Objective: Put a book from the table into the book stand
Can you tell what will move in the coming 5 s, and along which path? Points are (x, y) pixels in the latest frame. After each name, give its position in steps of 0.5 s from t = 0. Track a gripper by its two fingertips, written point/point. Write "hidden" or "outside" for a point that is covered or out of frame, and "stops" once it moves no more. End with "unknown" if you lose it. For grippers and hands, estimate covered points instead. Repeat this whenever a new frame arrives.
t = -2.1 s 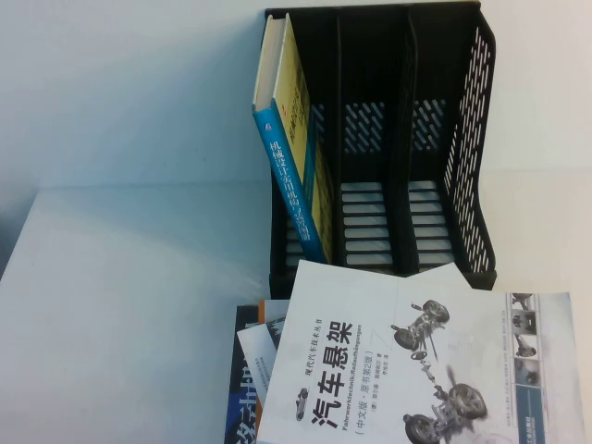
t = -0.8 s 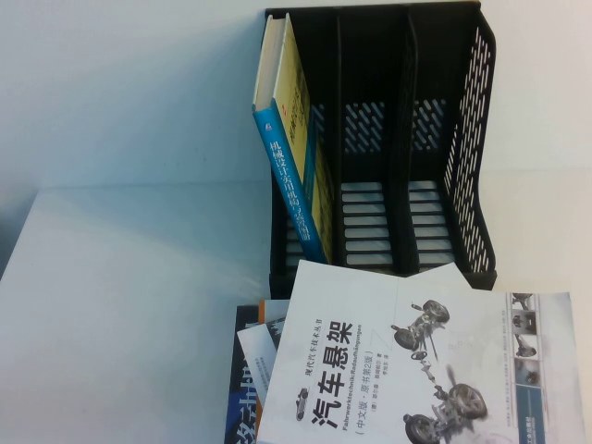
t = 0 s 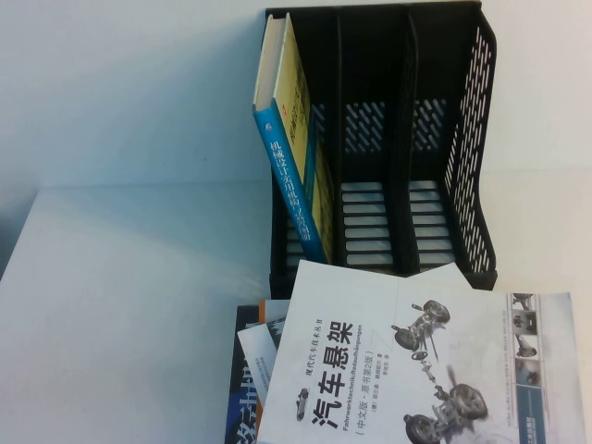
white car suspension book: (427, 369) (427, 369) (427, 369) (427, 369) (427, 369) (427, 369) (419, 368) (398, 366) (357, 366) (322, 364) (297, 344)
robot's left gripper: outside outside outside (1, 399)/(1, 399) (154, 373)/(154, 373) (179, 317)/(179, 317) (151, 302)/(152, 302) (157, 354)/(178, 332) (164, 353)/(190, 323) (199, 377)/(217, 346) (198, 335)/(202, 325)
robot's right gripper: outside outside outside outside outside outside outside outside (505, 376)/(505, 376) (463, 369)/(463, 369) (469, 367)/(469, 367)

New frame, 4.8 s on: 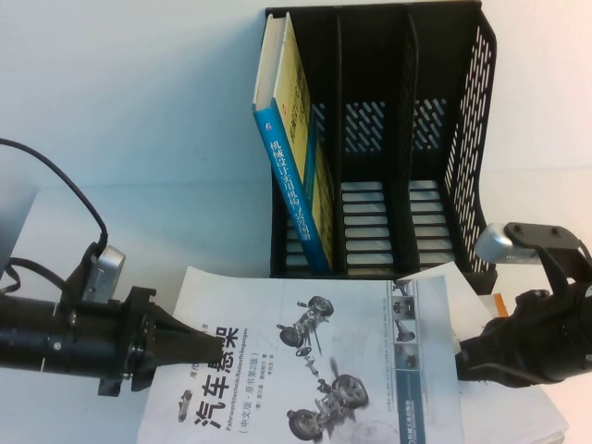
white car suspension book: (309, 364) (279, 314) (289, 227) (328, 80) (327, 93) (332, 118) (358, 150) (401, 148) (395, 146) stops
robot's left gripper: (210, 350)/(213, 342) (194, 265)/(204, 259) (238, 160)/(253, 159) (271, 6)/(286, 3) (273, 39)/(287, 35) (293, 61)/(305, 58) (284, 39)/(329, 27) (270, 28)/(271, 28) (274, 166)/(274, 166) (219, 264)/(220, 264) (234, 308)/(234, 308)
robot's right gripper: (463, 368)/(463, 368) (494, 358)/(494, 358) (528, 344)/(528, 344) (531, 369)/(531, 369) (537, 368)/(537, 367) (540, 378)/(540, 378) (543, 381)/(543, 381) outside outside outside outside

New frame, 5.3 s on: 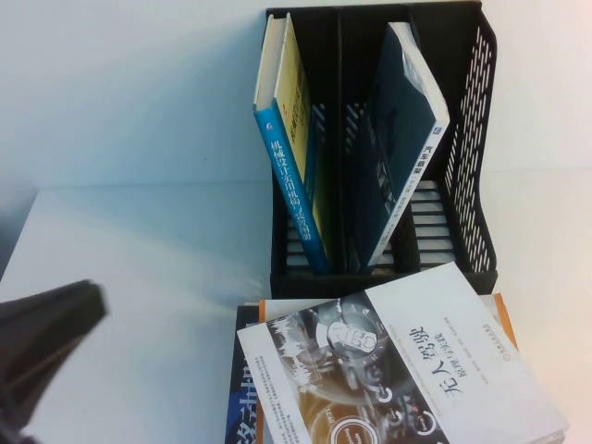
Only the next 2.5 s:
robot's left gripper: (104, 285)/(104, 285) (9, 332)/(10, 332) outside outside stops

